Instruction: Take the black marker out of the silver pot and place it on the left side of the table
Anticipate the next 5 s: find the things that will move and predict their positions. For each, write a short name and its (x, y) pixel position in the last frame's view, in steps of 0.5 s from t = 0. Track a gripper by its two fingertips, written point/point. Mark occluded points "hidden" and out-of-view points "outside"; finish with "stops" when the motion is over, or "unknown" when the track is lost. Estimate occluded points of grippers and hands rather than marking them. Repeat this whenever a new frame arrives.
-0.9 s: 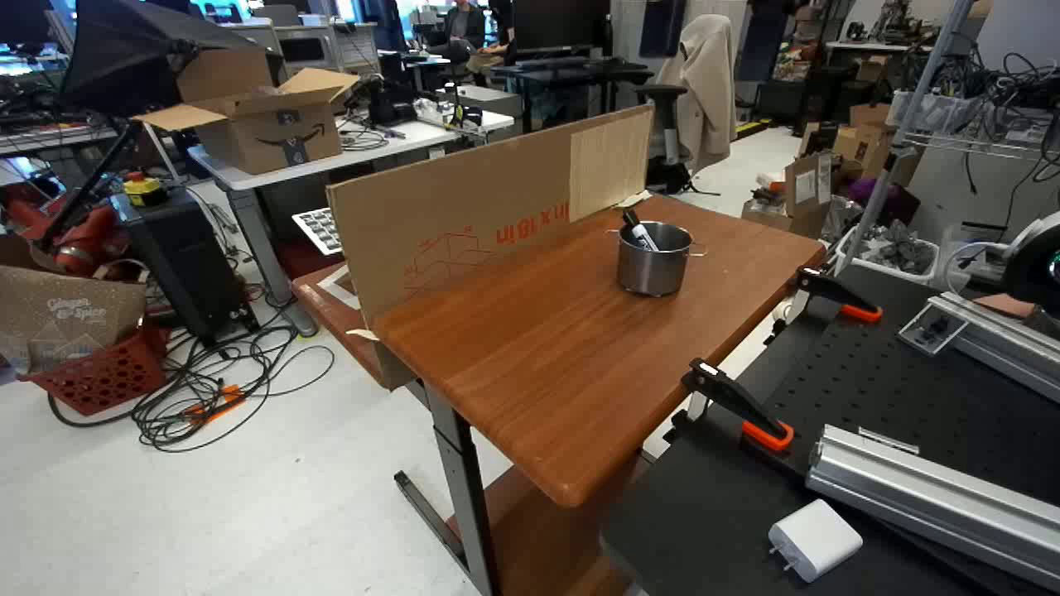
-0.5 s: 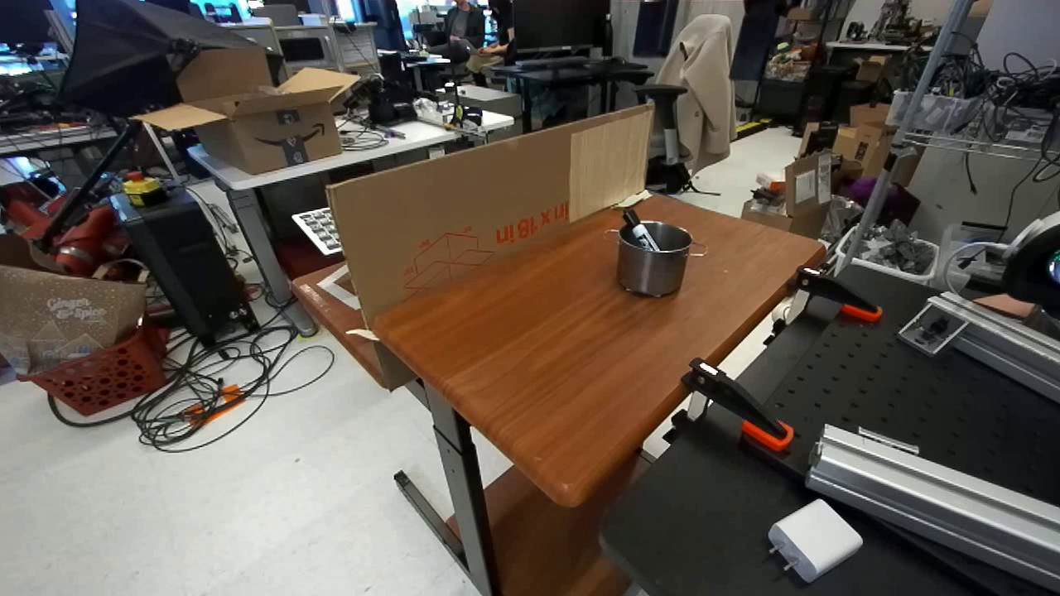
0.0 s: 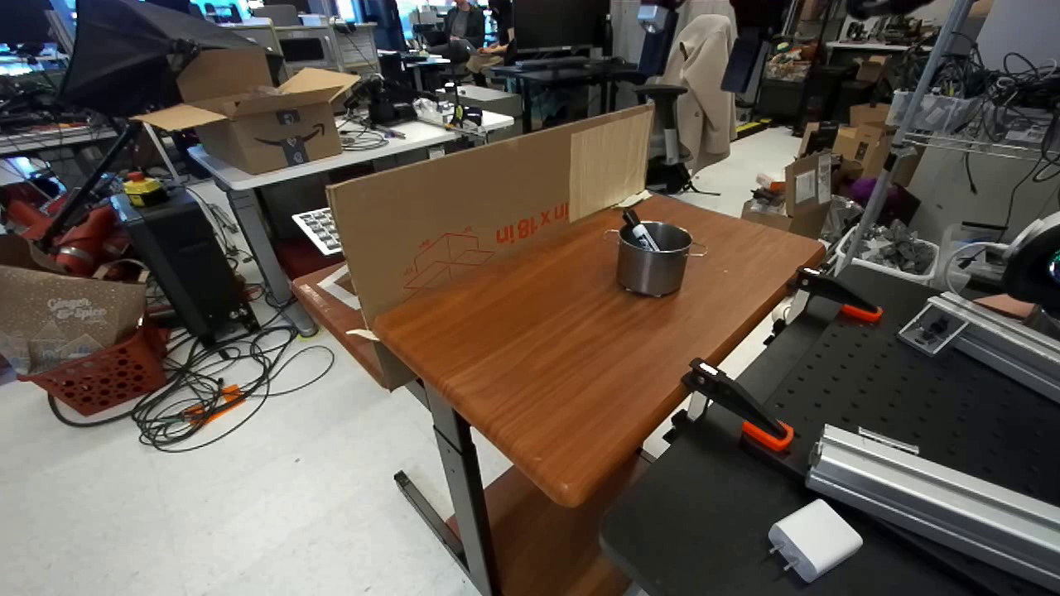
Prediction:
black and white marker: (648, 243) (648, 243) (648, 243) (648, 243) (648, 243) (648, 243) (643, 236) (644, 195) (625, 215) (602, 252) (578, 290)
gripper: (734, 87)/(658, 72) (693, 126)/(627, 121) (673, 163)/(614, 166) (660, 184)/(604, 188) (658, 208)/(606, 215) (639, 220)/(616, 223) (631, 212)/(620, 213) (633, 162)/(621, 162) (603, 154)/(591, 154) (579, 203)/(567, 205) (557, 253)/(545, 256)

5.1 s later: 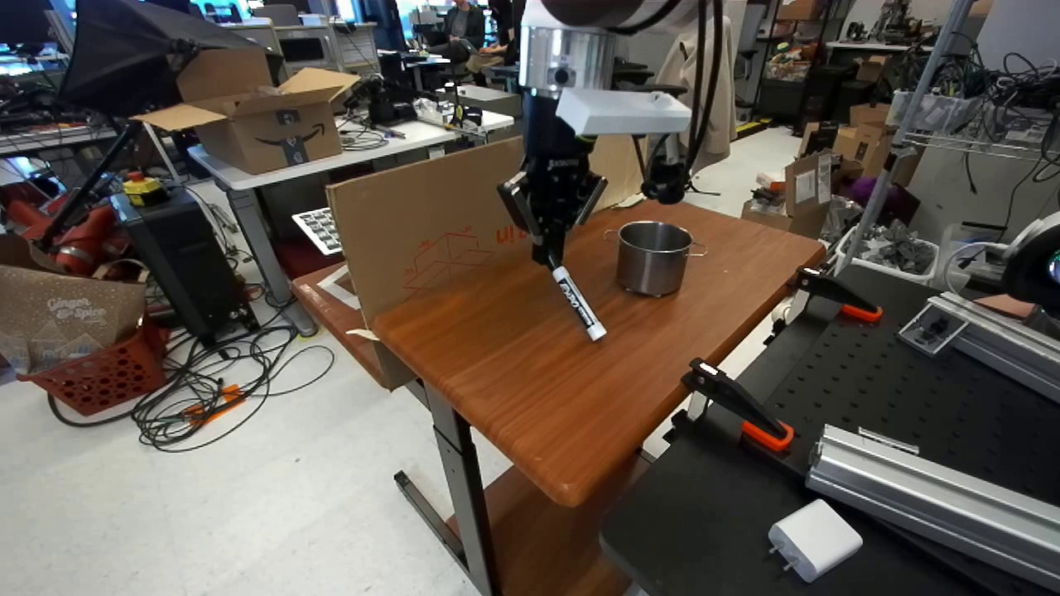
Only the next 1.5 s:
black and white marker: (575, 295) (563, 311) (559, 317) (558, 320)
gripper: (554, 259)/(542, 262) (538, 285)/(527, 289) (534, 299)/(522, 303) (545, 291)/(504, 306)

